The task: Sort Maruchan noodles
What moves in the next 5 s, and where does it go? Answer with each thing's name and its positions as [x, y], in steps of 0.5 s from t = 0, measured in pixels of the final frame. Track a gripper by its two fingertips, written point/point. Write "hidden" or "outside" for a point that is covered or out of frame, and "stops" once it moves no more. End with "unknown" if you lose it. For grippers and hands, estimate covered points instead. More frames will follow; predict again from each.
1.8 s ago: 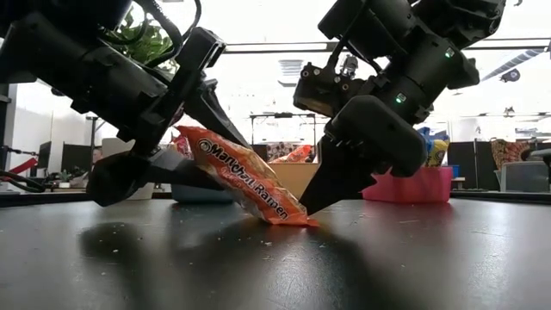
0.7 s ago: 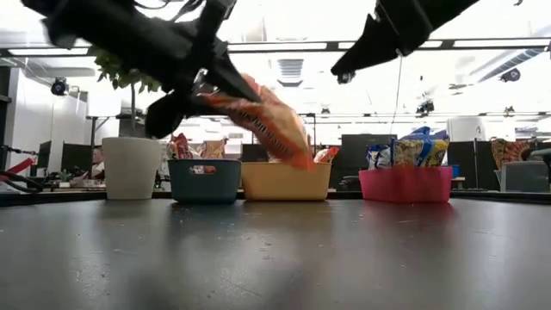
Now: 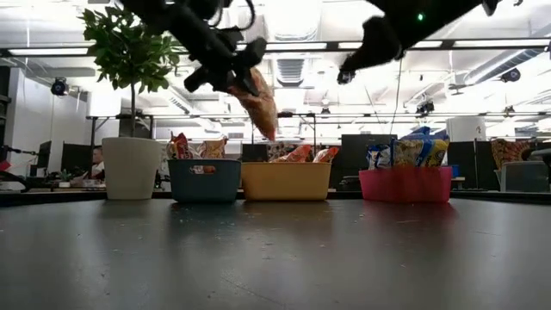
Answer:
orange Maruchan ramen packet: [256, 102] [253, 136] [259, 144] [264, 153] [263, 160] stops
left gripper: [258, 96]/[247, 93] [257, 127]/[251, 123] [267, 133]/[257, 127] [275, 137]/[262, 132] [276, 140]/[263, 137] [272, 134]/[258, 130] [232, 87]/[220, 80] [191, 40]/[182, 30] [168, 44]/[161, 37] [149, 61]/[143, 58] [149, 75]/[143, 71]
right gripper: [343, 72]/[339, 69] [350, 92]/[347, 89] [350, 93]/[347, 90] [350, 94]/[347, 90] [350, 93]/[347, 89] [351, 88]/[348, 85] [355, 70]/[353, 66] [359, 52]/[357, 48] [391, 29]/[390, 25] [430, 5]/[429, 2] [440, 8]/[439, 4]

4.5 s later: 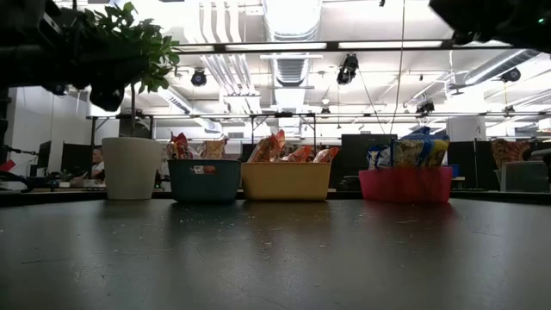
left gripper: [149, 61]/[143, 58] [149, 75]/[143, 71] [149, 82]/[143, 76] stops
right gripper: [430, 5]/[429, 2] [440, 8]/[439, 4] [445, 28]/[443, 25] [446, 60]/[443, 57] [442, 84]/[440, 81] stops

